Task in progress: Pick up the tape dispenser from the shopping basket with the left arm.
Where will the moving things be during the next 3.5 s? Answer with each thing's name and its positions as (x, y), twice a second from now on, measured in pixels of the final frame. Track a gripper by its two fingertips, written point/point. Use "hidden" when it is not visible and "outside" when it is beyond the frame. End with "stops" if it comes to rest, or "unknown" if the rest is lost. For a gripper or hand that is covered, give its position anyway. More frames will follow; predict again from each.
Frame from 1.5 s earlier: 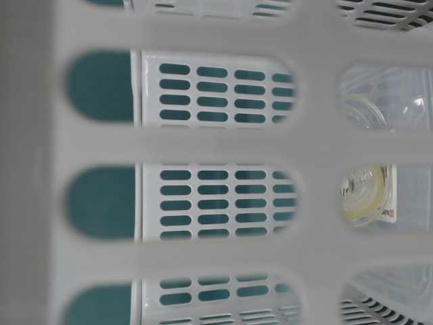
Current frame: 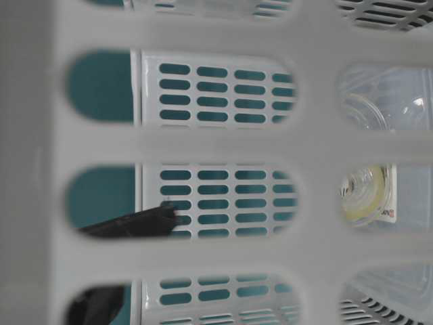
black robot gripper: (170, 204)/(180, 219) (317, 181)/(325, 196) (363, 177)/(373, 192) outside outside outside outside outside

